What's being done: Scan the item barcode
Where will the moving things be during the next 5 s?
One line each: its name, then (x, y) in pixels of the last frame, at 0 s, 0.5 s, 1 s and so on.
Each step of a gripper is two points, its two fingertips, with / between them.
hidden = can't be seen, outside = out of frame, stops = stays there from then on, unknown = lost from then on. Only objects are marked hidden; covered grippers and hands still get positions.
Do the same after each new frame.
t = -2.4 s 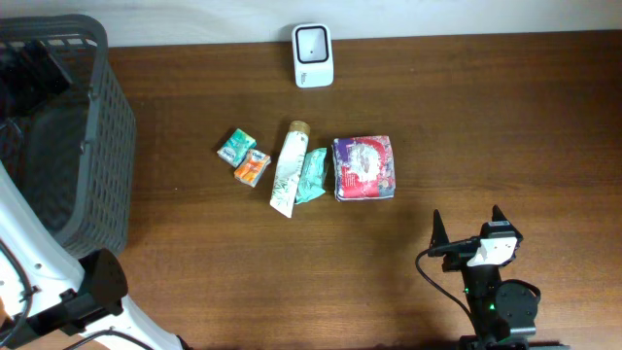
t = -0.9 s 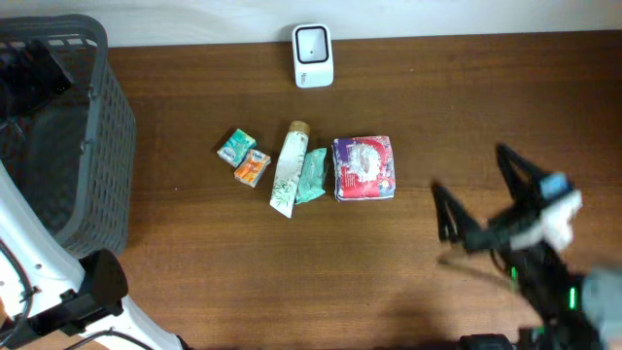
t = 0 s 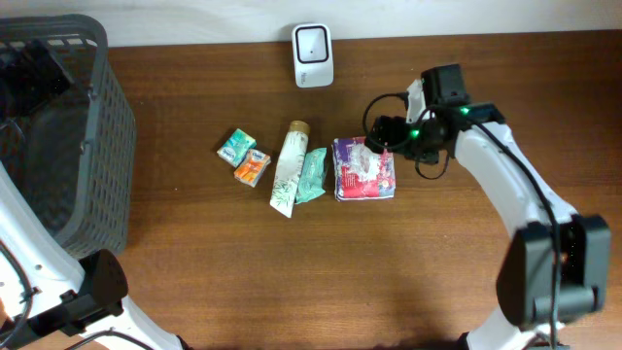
red and purple soft pack: (363, 168) (387, 162) (416, 154) (422, 170) (388, 170) (367, 170) (367, 170) (370, 171) (363, 160) (359, 155) (358, 155)
robot's right gripper: (367, 145)/(403, 152) (379, 168)/(384, 169) (435, 150)/(435, 150) (418, 161)/(435, 162) (323, 158)/(364, 154) (373, 139)/(410, 143) (330, 172)/(362, 168) (358, 170)/(358, 170) (382, 152)/(382, 152) (337, 122)/(366, 125) (329, 142)/(351, 145)

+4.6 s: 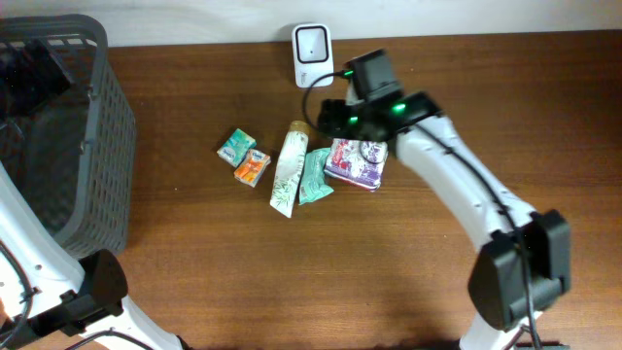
red and purple soft pack: (359, 155) (357, 155) (356, 155) (355, 155) (358, 158) (361, 161) (365, 165) (414, 166) (464, 170) (483, 178) (474, 178)
robot's right gripper: (318, 121)/(351, 124) (340, 147)/(356, 149) (359, 162)/(373, 163) (356, 140)/(356, 140) (427, 181)/(427, 181) (332, 138)/(374, 138) (347, 162)/(348, 162) (396, 136)/(396, 136) (476, 152)/(495, 176) (491, 159)/(521, 175) (482, 177)/(493, 182)

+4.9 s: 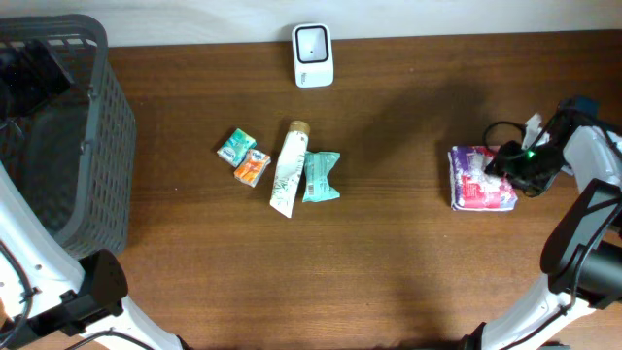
red and purple soft pack: (483, 178) (413, 180) (371, 174) (362, 160) (334, 81) (316, 37) (399, 64) (527, 109) (574, 123) stops
robot's right gripper: (484, 173)/(501, 182) (396, 172)/(401, 174) (380, 172)/(398, 176) (369, 174)/(369, 174) (362, 72)/(362, 72) (317, 31)/(317, 31) (416, 33)/(416, 33) (580, 87)/(583, 117) (446, 82)/(467, 106) (312, 150)/(348, 147) (300, 166)/(331, 169)

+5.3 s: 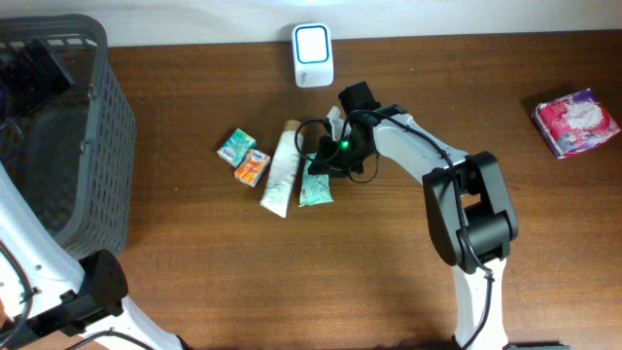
teal wipes pouch: (316, 180) (319, 133) (328, 133) (341, 145) (410, 161) (406, 170) (401, 170) (364, 169) (354, 169) stops
white tube with gold cap: (283, 169) (272, 169) stops
robot's right gripper: (311, 174)/(314, 175) (313, 129)/(314, 129) (311, 114)/(311, 114) (323, 126)/(323, 126) (411, 150)/(412, 150) (334, 170)/(359, 166) (416, 150)/(438, 150) (348, 177)/(371, 179) (339, 179)/(366, 181) (345, 176)/(374, 177) (346, 173)/(375, 174)

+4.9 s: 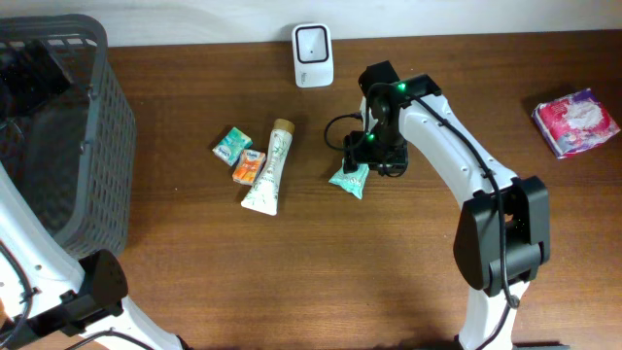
red and purple soft pack: (575, 123) (575, 123) (575, 123) (575, 123) (575, 123) (575, 123) (575, 123) (575, 123) (573, 119) (572, 115) (570, 112)
teal wipes pouch: (354, 169) (354, 169) (354, 169) (353, 165) (339, 103) (322, 53) (327, 28) (426, 45) (474, 84) (522, 123) (561, 154)
robot's right gripper: (346, 173)/(375, 173) (345, 159)/(377, 159) (345, 155)/(384, 156) (344, 157)/(369, 162) (346, 138)/(347, 138) (327, 41)/(327, 41) (310, 36)/(310, 36) (499, 45)/(500, 46) (604, 154)/(604, 156) (561, 123)/(570, 144) (401, 86)/(424, 100)

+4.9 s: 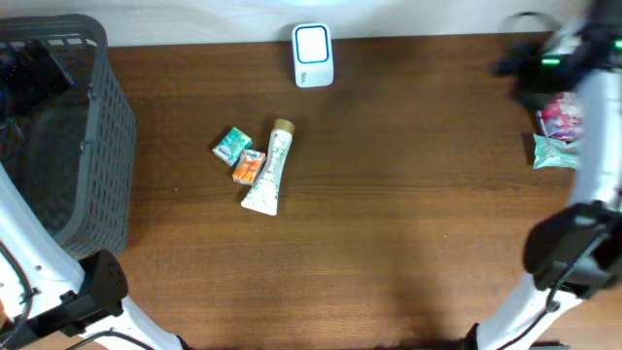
white tube with gold cap: (270, 169) (270, 169) (276, 169) (296, 151) (322, 105) (340, 85) (359, 64) (495, 114) (578, 185) (580, 198) (580, 198)
robot's right gripper: (476, 70)/(496, 91) (269, 148)/(292, 152) (270, 167)/(285, 170) (312, 138)/(312, 139) (317, 102)/(317, 102) (312, 95)/(312, 95) (317, 66)/(318, 66) (560, 109)/(561, 110) (578, 168)/(586, 185) (437, 79)/(473, 99) (242, 149)/(268, 161)

